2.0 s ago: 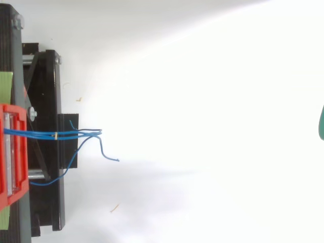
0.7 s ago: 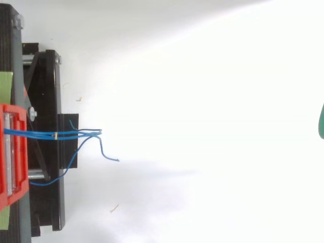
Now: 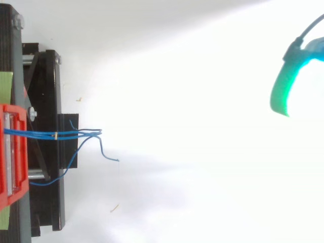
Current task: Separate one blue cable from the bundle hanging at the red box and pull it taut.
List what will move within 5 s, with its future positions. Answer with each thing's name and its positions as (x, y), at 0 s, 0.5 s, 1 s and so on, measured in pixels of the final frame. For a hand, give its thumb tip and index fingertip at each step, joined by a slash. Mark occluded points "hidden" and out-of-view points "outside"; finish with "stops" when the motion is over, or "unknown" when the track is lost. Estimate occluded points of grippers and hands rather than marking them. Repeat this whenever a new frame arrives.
blue cable bundle: (61, 138) (61, 138) (61, 138) (61, 138) (61, 138) (61, 141) (61, 144) (62, 135) (63, 131) (62, 133) (62, 134)
robot hand: (323, 154)/(293, 114) (273, 155)/(194, 118) (221, 141)/(158, 106) (170, 129)/(123, 97) (121, 137)/(86, 110) (88, 167)/(55, 151) (84, 188)/(42, 179) (84, 175)/(44, 162) (81, 164)/(50, 148) (76, 161)/(48, 149) (73, 159)/(52, 153)

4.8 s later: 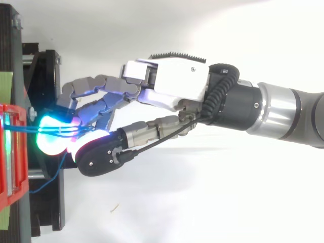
blue cable bundle: (62, 134) (63, 134) (65, 130) (66, 130) (67, 137) (71, 150) (77, 162) (80, 170) (80, 173) (81, 174) (82, 176)
robot hand: (73, 160)/(51, 152) (73, 156)/(54, 154) (71, 139)/(58, 148) (70, 132)/(61, 146) (70, 143)/(64, 153) (78, 160)/(72, 165) (92, 181)/(87, 177) (104, 208)/(92, 186) (108, 215)/(93, 189) (111, 218)/(94, 192) (101, 209)/(93, 194)

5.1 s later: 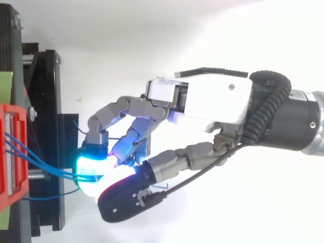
blue cable bundle: (83, 176) (82, 177) (84, 177) (85, 179) (85, 182) (84, 184) (82, 185) stops
robot hand: (98, 207)/(93, 195) (107, 220)/(93, 195) (97, 207)/(94, 196) (103, 220)/(94, 198) (95, 212)/(92, 201) (92, 210)/(89, 203) (94, 218)/(87, 204) (96, 226)/(84, 205) (97, 229)/(84, 206) (96, 230)/(86, 207) (95, 230)/(88, 208)

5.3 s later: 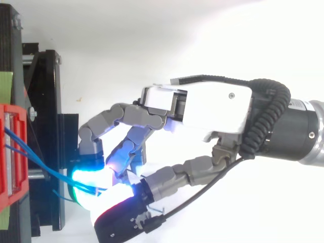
blue cable bundle: (80, 185) (83, 187) (84, 189) (85, 191) (85, 192) (84, 193) (83, 192) (84, 192) (86, 193) stops
robot hand: (94, 230)/(90, 209) (94, 227)/(92, 209) (94, 227)/(93, 210) (96, 232)/(94, 211) (99, 236)/(95, 213) (93, 228)/(91, 212) (94, 230)/(90, 211) (99, 231)/(94, 212) (105, 233)/(98, 213) (106, 234)/(97, 215) (102, 230)/(95, 216)

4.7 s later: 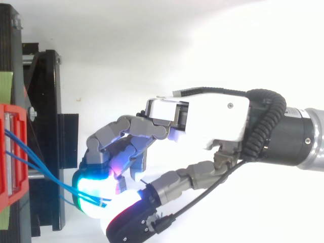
robot hand: (105, 235)/(94, 216) (100, 227)/(95, 216) (103, 234)/(96, 217) (106, 239)/(97, 217) (105, 237)/(97, 217) (105, 234)/(97, 217) (105, 234)/(98, 217) (107, 237)/(100, 218) (110, 241)/(102, 218) (110, 241)/(104, 218) (108, 238)/(105, 217)

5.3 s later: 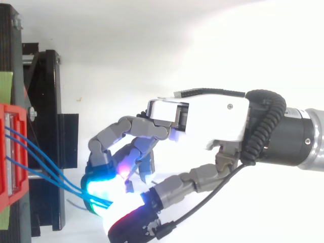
robot hand: (107, 235)/(106, 216) (116, 239)/(106, 217) (126, 242)/(108, 217) (111, 234)/(103, 216) (106, 234)/(102, 217) (109, 239)/(103, 218) (115, 242)/(104, 218) (117, 242)/(104, 218) (113, 238)/(103, 218) (108, 230)/(102, 218) (103, 222)/(100, 217)

